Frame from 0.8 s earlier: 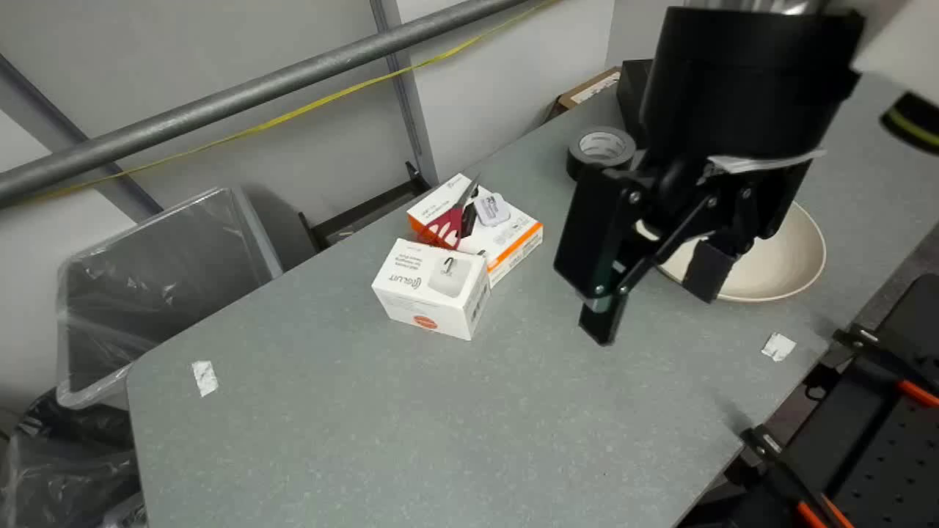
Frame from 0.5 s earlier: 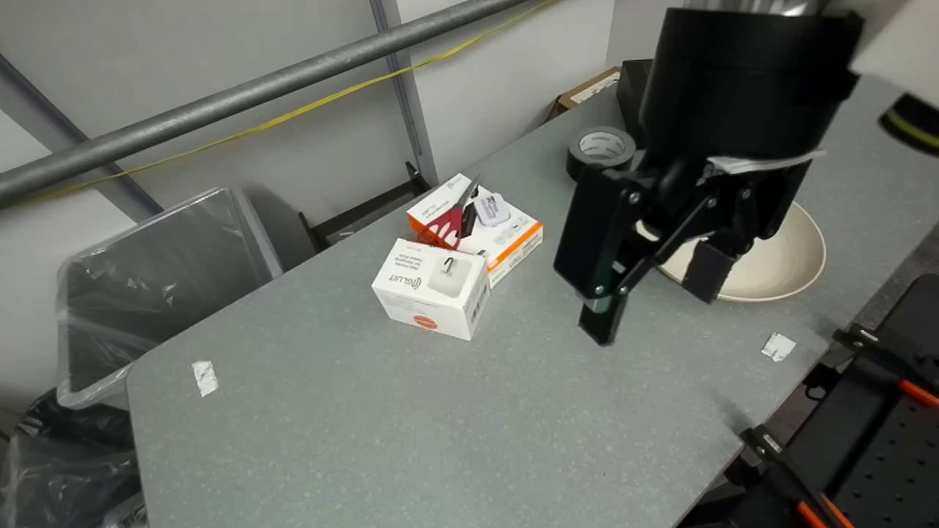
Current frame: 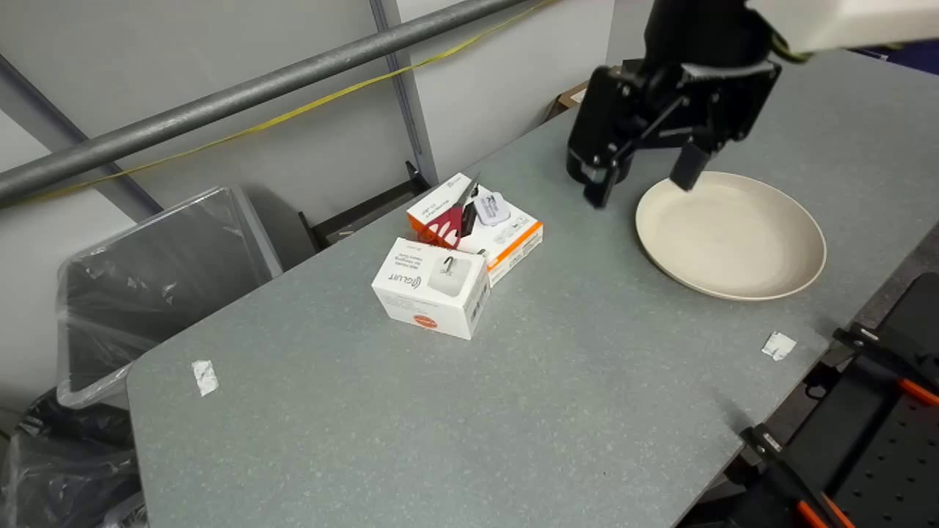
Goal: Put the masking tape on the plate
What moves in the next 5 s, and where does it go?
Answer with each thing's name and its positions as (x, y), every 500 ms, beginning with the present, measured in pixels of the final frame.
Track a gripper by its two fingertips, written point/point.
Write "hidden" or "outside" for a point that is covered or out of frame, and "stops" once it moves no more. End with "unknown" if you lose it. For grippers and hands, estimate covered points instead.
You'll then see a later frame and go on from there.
black tape roll: (600, 155) (600, 155) (600, 155) (600, 155) (600, 155) (600, 155) (600, 155) (600, 155) (607, 144) (668, 157) (716, 192)
black robot gripper: (596, 202)/(681, 185) (584, 132)/(661, 128) (582, 138)/(651, 128) (568, 140)/(623, 125) (563, 142)/(616, 126) (564, 158)/(613, 141) (557, 169)/(604, 151) (561, 174)/(598, 158) (572, 158)/(591, 148) (628, 169)/(646, 159) (672, 204)/(692, 194)

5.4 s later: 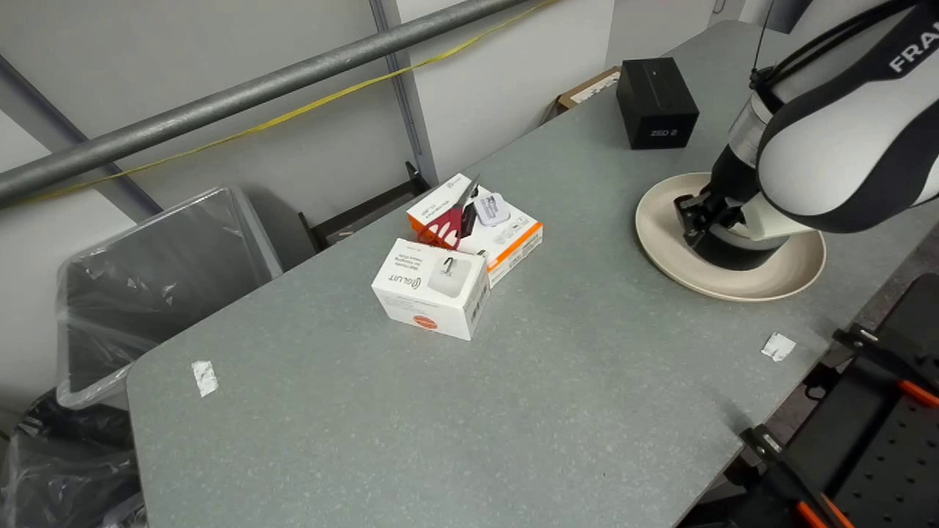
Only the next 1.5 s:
black robot gripper: (694, 246)/(714, 236) (679, 240)/(707, 230) (662, 229)/(727, 221) (656, 220)/(727, 213)

